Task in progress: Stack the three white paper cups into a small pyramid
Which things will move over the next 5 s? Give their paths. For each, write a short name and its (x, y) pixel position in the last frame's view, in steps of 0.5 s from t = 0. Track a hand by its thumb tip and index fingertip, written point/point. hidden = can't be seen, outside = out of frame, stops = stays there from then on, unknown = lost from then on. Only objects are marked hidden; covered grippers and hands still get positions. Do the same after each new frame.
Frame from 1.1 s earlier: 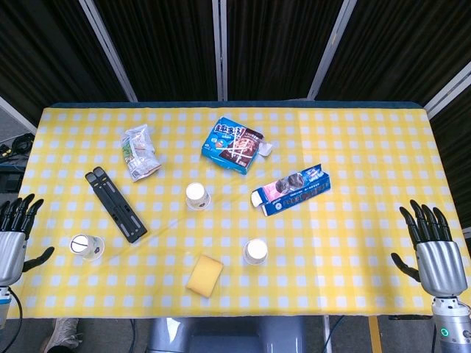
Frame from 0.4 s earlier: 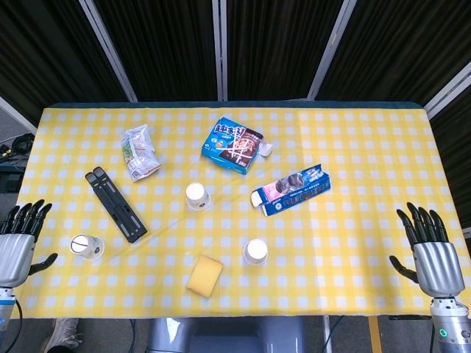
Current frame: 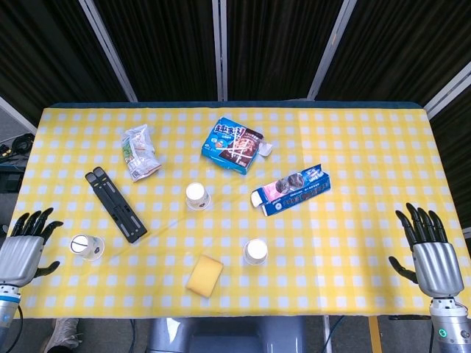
white paper cup with black line: (87, 246) (87, 246) (90, 242) (95, 232) (131, 194) (169, 182) (185, 195) (188, 197) stops
white paper cup: (197, 196) (197, 196) (197, 196) (197, 196) (197, 196) (197, 196) (208, 201) (212, 201) stops
left robot hand: (58, 263)/(62, 224) (70, 257)/(76, 226) (79, 251)/(85, 226) (84, 242)/(91, 218) (120, 203)/(128, 178) (159, 186)/(169, 165) (176, 198)/(186, 178) (168, 215)/(183, 173) (120, 227)/(131, 179) (88, 242)/(86, 194) (83, 239)/(78, 190)
right robot hand: (390, 257)/(397, 211) (390, 258)/(396, 212) (390, 258)/(396, 212) (392, 257)/(399, 211) (397, 254)/(404, 208) (404, 250)/(414, 204) (410, 250)/(422, 205) (405, 254)/(416, 208) (381, 264)/(385, 216) (323, 271)/(315, 225) (281, 266)/(270, 229)

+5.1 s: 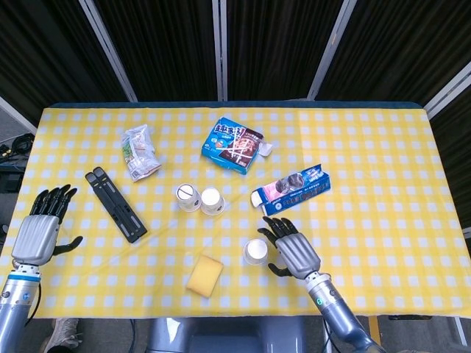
white paper cup: (255, 252) (255, 251) (253, 247) (242, 224) (220, 206) (197, 198) (196, 192) (197, 188) stops
left robot hand: (81, 238)/(76, 189) (81, 238)/(76, 189) (81, 237)/(74, 189) (78, 235)/(70, 186) (75, 233)/(65, 184) (70, 231)/(60, 182) (69, 230)/(59, 181) (70, 231)/(60, 182) (69, 231)/(58, 181) (68, 231)/(57, 182) (70, 238)/(60, 189)
right robot hand: (269, 265)/(258, 230) (262, 261)/(253, 235) (258, 257)/(250, 234) (247, 234)/(239, 211) (226, 215)/(218, 192) (202, 206)/(194, 185) (201, 199)/(193, 178) (203, 197)/(194, 170) (210, 198)/(199, 162) (241, 204)/(231, 164) (336, 238)/(336, 195)

